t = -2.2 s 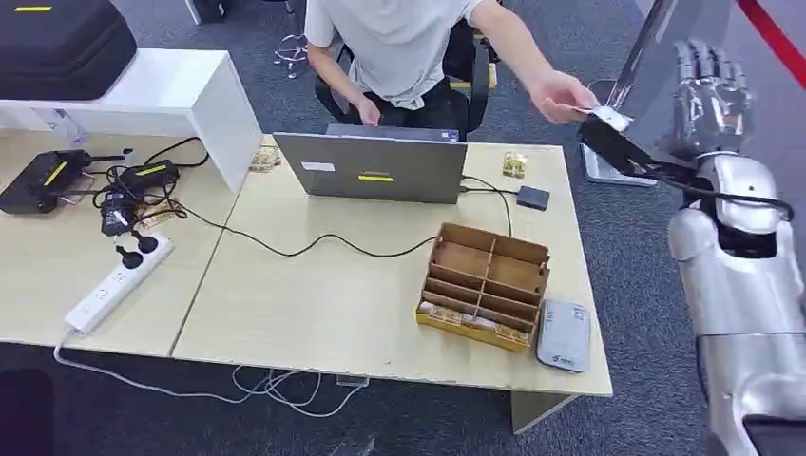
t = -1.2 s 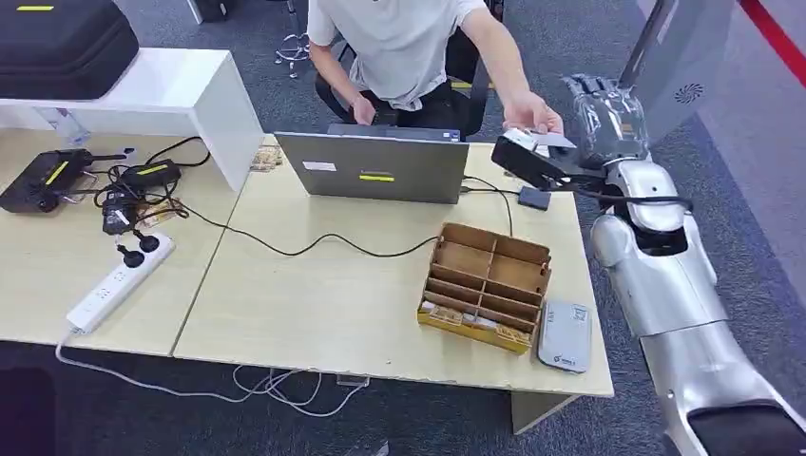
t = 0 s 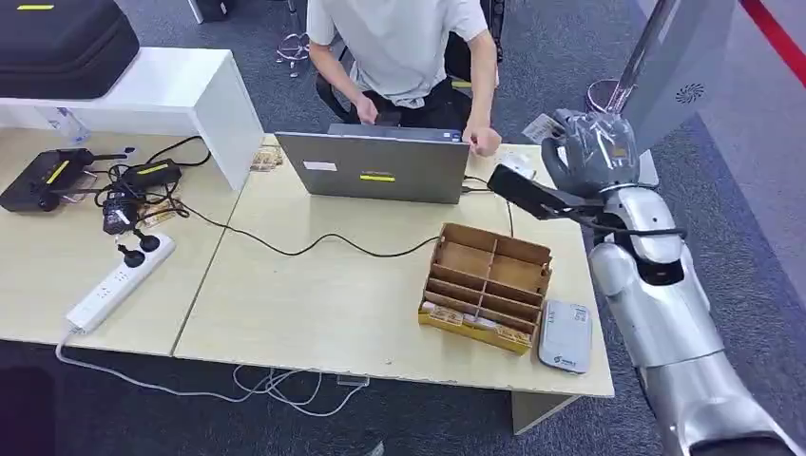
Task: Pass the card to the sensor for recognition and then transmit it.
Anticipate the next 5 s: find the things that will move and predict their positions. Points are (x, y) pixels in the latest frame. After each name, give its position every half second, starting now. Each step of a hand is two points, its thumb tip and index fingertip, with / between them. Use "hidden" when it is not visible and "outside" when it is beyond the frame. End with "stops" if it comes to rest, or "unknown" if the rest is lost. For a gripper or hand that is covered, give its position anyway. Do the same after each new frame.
white card: (543, 129) (583, 199) (607, 262) (583, 299) (544, 314) (531, 312) (536, 311) (551, 306) (572, 306) (600, 315) (602, 280)
yellow patterned card: (511, 334) (511, 334) (511, 334) (511, 334) (511, 334) (500, 329) (496, 325) stops
robot hand: (549, 139)/(554, 123) (588, 208)/(597, 193) (613, 270)/(620, 258) (587, 306)/(591, 293) (549, 321)/(552, 307) (536, 320)/(539, 306) (540, 320)/(543, 306) (555, 316)/(562, 301) (575, 316)/(583, 301) (601, 325)/(609, 311) (603, 291)/(611, 277)
human hand on the right: (475, 145)/(481, 152) (474, 147)/(480, 155) (474, 147)/(480, 155) (475, 147)/(481, 155) (475, 147)/(481, 155) (472, 149)/(477, 157) (471, 150)/(476, 157) (472, 149)/(477, 157) (479, 149)/(486, 156) (496, 151)/(503, 156) (513, 153)/(518, 161)

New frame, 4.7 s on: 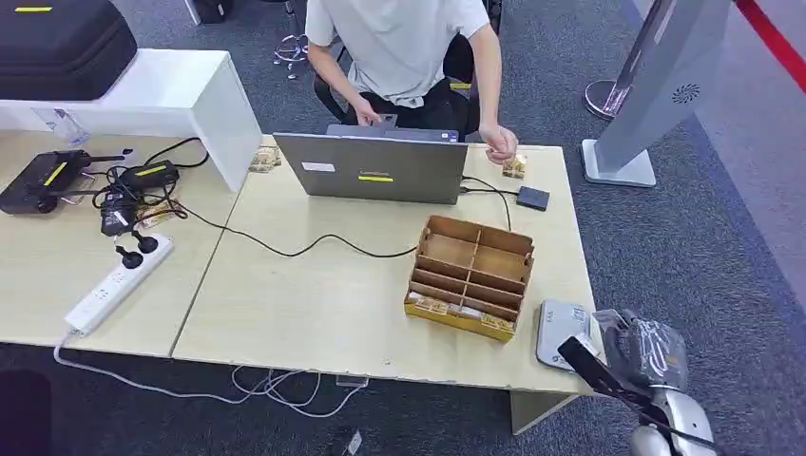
white card: (611, 319) (596, 255) (582, 190) (536, 138) (481, 89) (473, 132) (479, 160) stops
robot hand: (612, 329)/(620, 315) (598, 265)/(605, 251) (583, 202)/(591, 188) (549, 159)/(558, 121) (510, 121)/(521, 54) (496, 216)/(505, 140) (486, 348)/(501, 257) (469, 393)/(470, 304) (463, 374)/(466, 297) (480, 367)/(485, 293) (484, 364)/(491, 290)
human hand on the right: (502, 151)/(510, 156) (521, 154)/(523, 164) (539, 157)/(536, 171) (518, 131)/(518, 144) (486, 98)/(491, 108) (477, 129)/(480, 137) (475, 146)/(486, 152) stops

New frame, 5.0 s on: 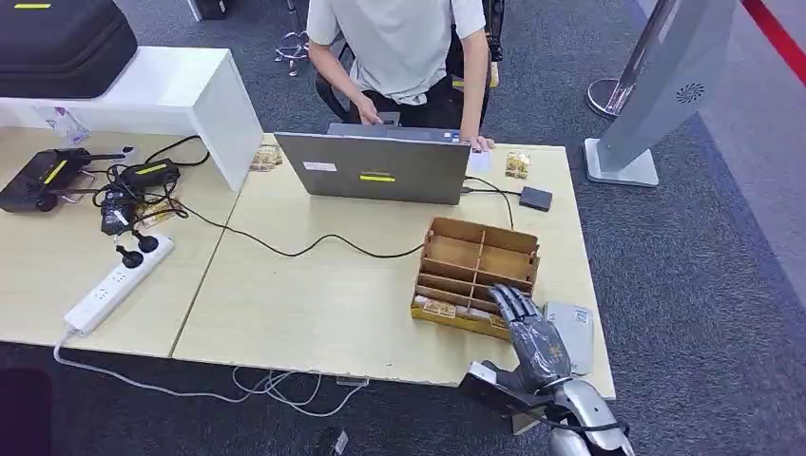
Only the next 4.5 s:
yellow patterned card: (504, 322) (505, 322) (508, 321) (508, 324) (508, 332) (510, 267) (512, 184) (515, 101) (480, 102) hidden
robot hand: (484, 364)/(491, 290) (487, 363)/(496, 287) (491, 361)/(500, 288) (492, 356)/(499, 294) (494, 332)/(501, 312) (499, 265)/(503, 249) (503, 186)/(506, 166) (508, 107)/(509, 82) (477, 110)/(482, 81) (463, 113)/(474, 60)
human hand on the right: (472, 146)/(482, 150) (472, 146)/(482, 150) (472, 146)/(482, 150) (472, 146)/(482, 150) (472, 146)/(482, 150) (470, 138)/(480, 143) (467, 128)/(477, 134) (465, 118)/(474, 125) (476, 98)/(489, 108) (509, 91)/(523, 97)

